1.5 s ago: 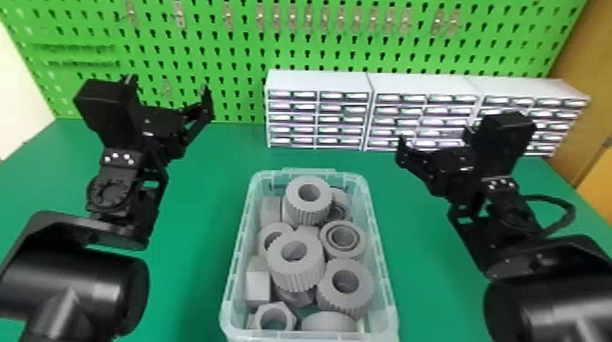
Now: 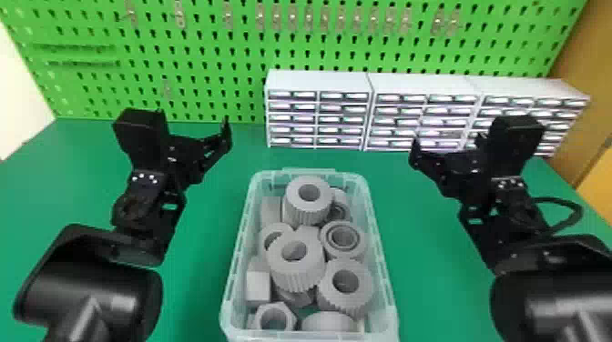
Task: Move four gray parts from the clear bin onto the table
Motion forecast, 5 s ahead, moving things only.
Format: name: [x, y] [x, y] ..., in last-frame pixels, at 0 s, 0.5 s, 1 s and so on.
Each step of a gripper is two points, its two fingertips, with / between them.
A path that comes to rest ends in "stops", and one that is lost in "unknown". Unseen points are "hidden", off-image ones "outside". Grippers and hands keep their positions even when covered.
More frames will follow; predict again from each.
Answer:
robot's right gripper: [418, 136]/[477, 132] [384, 134]/[438, 127] [349, 142]/[398, 134] [334, 155]/[376, 146] [328, 178]/[369, 169] [319, 191]/[359, 180] [323, 190]/[362, 178] [321, 191]/[360, 179] [317, 184]/[354, 172] [322, 193]/[357, 183] [315, 190]/[350, 180]

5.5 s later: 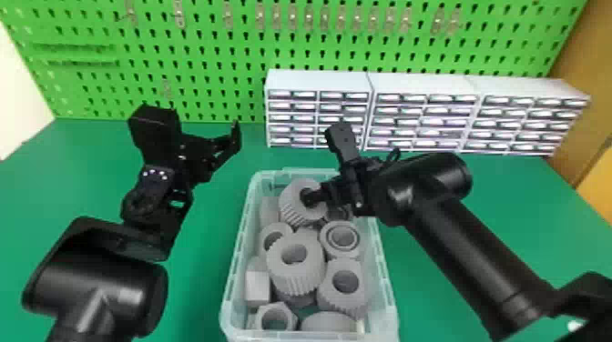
small gray gear: [303, 203] [303, 203] [303, 203] [302, 201] [302, 201] [302, 189] [314, 166] [348, 158] [391, 182] [417, 228] [426, 265]
robot's right gripper: [304, 195]/[338, 181] [312, 196]/[346, 183] [309, 195]/[340, 183] [312, 195]/[325, 189] [312, 198]/[322, 193] [310, 182]/[320, 177] [325, 157]/[335, 153] [361, 145]/[373, 141] [411, 172]/[424, 170] [434, 222]/[448, 221] [439, 263]/[452, 262]

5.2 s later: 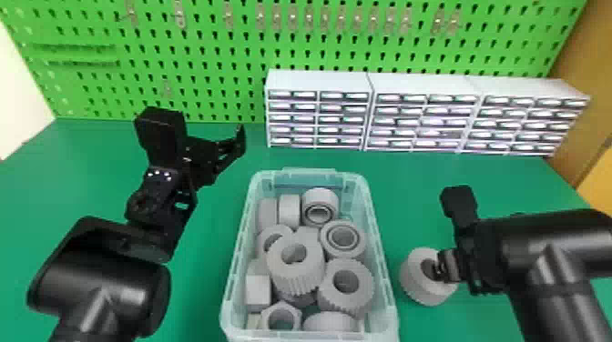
robot's right gripper: [441, 271]/[454, 269] [440, 276]/[454, 275] [435, 269]/[455, 268] [431, 270]/[460, 267] [435, 250]/[467, 246] [419, 213]/[450, 205] [356, 202]/[384, 189] [318, 222]/[344, 205] [308, 228]/[334, 211] [303, 230]/[329, 212] [318, 227]/[343, 210]

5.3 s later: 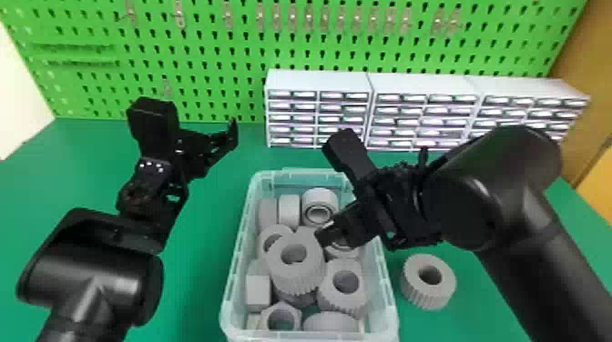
large gray gear: [295, 264] [295, 264] [295, 264] [295, 264] [295, 264] [296, 264] [302, 263] [308, 260] [310, 247] [323, 209] [370, 209]
robot's right gripper: [318, 234]/[344, 216] [317, 236]/[343, 218] [318, 235]/[343, 217] [302, 238]/[326, 217] [300, 245]/[323, 224] [299, 249]/[322, 228] [308, 255]/[328, 237] [314, 248]/[324, 239] [314, 235]/[325, 226] [327, 199]/[339, 192] [378, 200]/[391, 195]

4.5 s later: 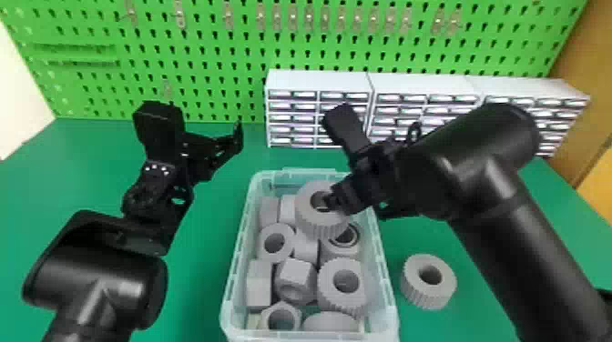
large gray gear: [323, 209] [370, 209] [422, 217] [474, 231] [510, 283] [507, 289] [504, 290] stops
robot's right gripper: [327, 199]/[339, 192] [378, 200]/[391, 195] [429, 209]/[443, 206] [483, 224]/[499, 223] [523, 277]/[541, 277] [519, 284]/[536, 285] [515, 284]/[537, 286] [504, 281]/[541, 284] [485, 240]/[521, 239] [417, 203]/[449, 195] [368, 208]/[397, 196]

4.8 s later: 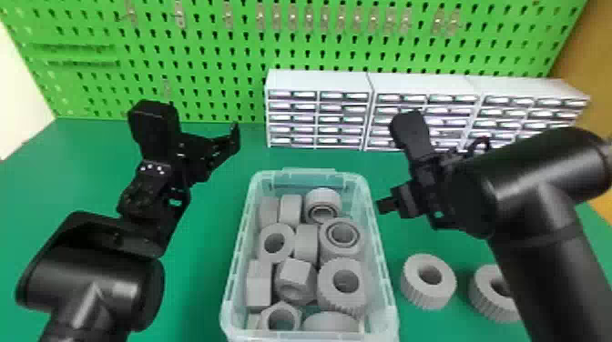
robot's right gripper: [385, 202]/[416, 191] [355, 215]/[383, 203] [362, 223]/[390, 212] [364, 226]/[392, 215] [361, 226]/[389, 214] [346, 232]/[372, 217] [336, 242]/[361, 226] [323, 249]/[347, 233] [321, 244]/[343, 227] [317, 248]/[338, 232] [319, 250]/[336, 236]

